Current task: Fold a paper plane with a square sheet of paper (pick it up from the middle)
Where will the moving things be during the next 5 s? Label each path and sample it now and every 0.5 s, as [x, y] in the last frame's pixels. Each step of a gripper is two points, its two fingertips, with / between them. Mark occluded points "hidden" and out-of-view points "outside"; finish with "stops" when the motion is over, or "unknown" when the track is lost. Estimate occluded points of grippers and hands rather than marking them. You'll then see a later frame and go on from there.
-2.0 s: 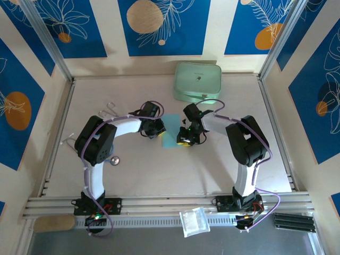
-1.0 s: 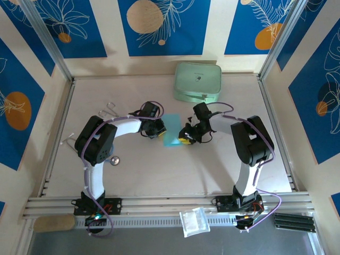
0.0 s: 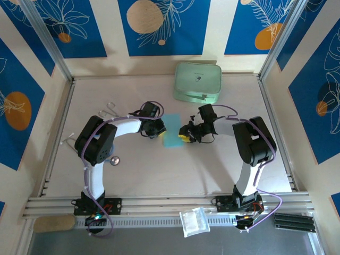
robot's left gripper: [163, 133]/[164, 132] [163, 133]/[164, 132] [164, 132]/[167, 131] [166, 129]/[169, 128] [167, 129]/[168, 128] [167, 129]/[168, 128] [164, 128]/[165, 127] [164, 128]/[165, 127] [161, 123]/[163, 122] stops
robot's right gripper: [179, 136]/[181, 138] [179, 139]/[182, 141] [182, 140]/[182, 141] [184, 140]/[184, 140] [174, 134]/[174, 134] [172, 133]/[172, 133] [170, 132]/[170, 132] stops

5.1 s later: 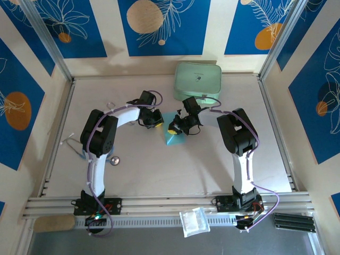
robot's left gripper: [161, 124]/[163, 124] [161, 124]/[162, 124] [161, 124]/[162, 124] [161, 124]/[162, 124] [159, 121]/[161, 120] [163, 121]/[163, 121] [167, 127]/[167, 127] [165, 130]/[165, 130] stops

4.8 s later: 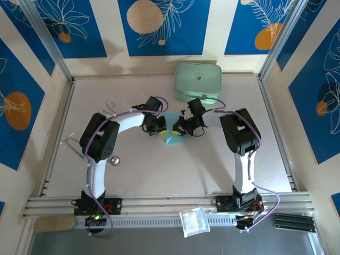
robot's left gripper: [165, 131]/[165, 131] [170, 132]/[170, 132] [173, 141]/[173, 141] [172, 138]/[173, 138] [171, 139]/[171, 139] [170, 141]/[170, 141] [166, 143]/[166, 143] [163, 144]/[164, 144] [168, 139]/[169, 139] stops

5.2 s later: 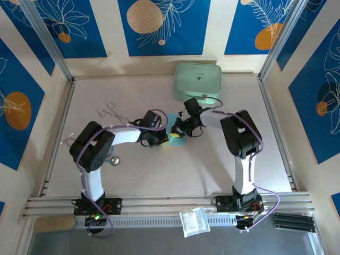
robot's right gripper: [172, 134]/[172, 134] [172, 136]/[172, 136] [172, 135]/[172, 135] [171, 137]/[172, 137] [171, 139]/[171, 139] [180, 130]/[180, 130] [187, 124]/[187, 124] [175, 129]/[175, 129] [171, 137]/[171, 138] [170, 139]/[171, 139] [180, 131]/[180, 131]

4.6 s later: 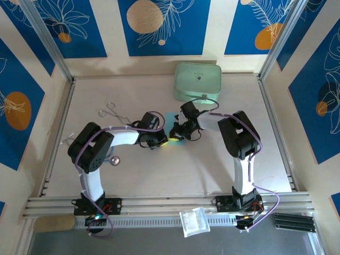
light blue folded paper: [174, 129] [174, 129] [174, 130] [174, 130] [174, 130] [174, 129] [174, 129] [172, 125] [168, 120] stops
robot's left gripper: [166, 142]/[166, 142] [166, 142]/[166, 142] [167, 137]/[170, 136] [168, 131]/[169, 130] [166, 132]/[167, 132] [167, 132]/[167, 132] [167, 132]/[167, 132] [157, 128]/[162, 123] [156, 132]/[163, 121] [163, 124]/[166, 119] [165, 121]/[165, 120]
robot's right gripper: [171, 138]/[171, 138] [182, 128]/[182, 128] [187, 121]/[189, 122] [179, 130]/[182, 133] [177, 132]/[181, 135] [175, 130]/[178, 133] [175, 131]/[176, 133] [174, 127]/[174, 127] [170, 114]/[170, 115] [170, 118]/[170, 118] [172, 116]/[174, 120]

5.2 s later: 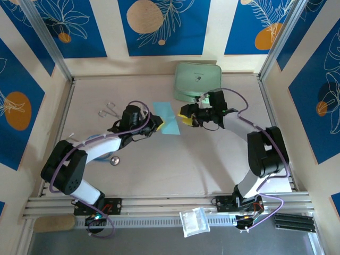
light blue folded paper: [166, 118] [154, 118] [156, 130] [155, 130] [154, 130] [155, 130] [159, 130] [164, 131] [169, 131] stops
robot's left gripper: [164, 122]/[164, 122] [153, 118]/[154, 118] [158, 130]/[164, 132] [147, 130]/[161, 127] [117, 131]/[134, 123] [112, 133]/[127, 124] [117, 135]/[132, 127] [127, 129]/[140, 121] [136, 129]/[148, 122] [147, 136]/[159, 129] [152, 140]/[163, 133]
robot's right gripper: [178, 114]/[182, 120] [198, 112]/[206, 117] [208, 108]/[216, 113] [190, 118]/[198, 122] [153, 136]/[162, 138] [147, 137]/[156, 139] [160, 142]/[167, 141] [164, 134]/[173, 135] [167, 133]/[175, 137] [169, 138]/[177, 140] [171, 134]/[178, 136]

